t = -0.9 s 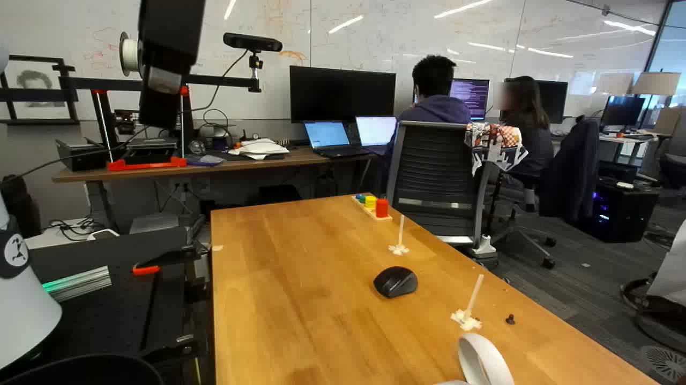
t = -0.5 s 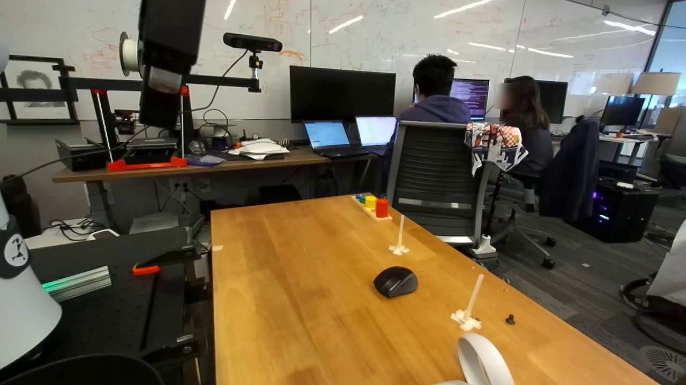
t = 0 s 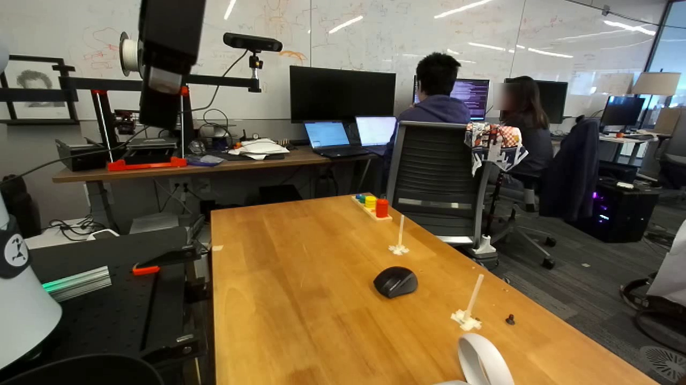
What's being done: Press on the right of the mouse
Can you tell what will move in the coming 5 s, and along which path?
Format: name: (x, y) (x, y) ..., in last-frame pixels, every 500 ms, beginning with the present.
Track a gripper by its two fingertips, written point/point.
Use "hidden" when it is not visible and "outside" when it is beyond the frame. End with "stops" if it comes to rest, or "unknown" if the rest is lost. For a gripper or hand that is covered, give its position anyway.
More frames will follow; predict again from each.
gripper: (155, 126)/(151, 113) (304, 137)/(267, 133) (411, 182)/(368, 175) (403, 227)/(391, 222) (372, 249)/(367, 247) (368, 270)/(363, 267) (393, 272)/(389, 271) (397, 271)/(392, 270) (395, 277)/(391, 276) (398, 285)/(394, 284) (397, 287)/(393, 286)

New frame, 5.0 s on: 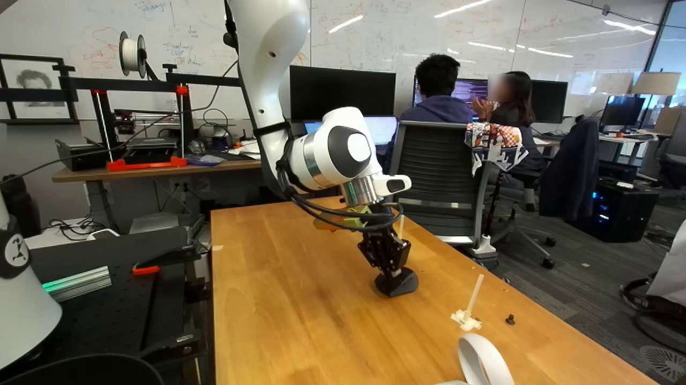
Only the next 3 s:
gripper: (397, 287)/(393, 286) (394, 279)/(390, 279) (389, 253)/(385, 252) (384, 225)/(380, 223) (395, 194)/(391, 193) (410, 174)/(405, 172) (417, 172)/(396, 163)

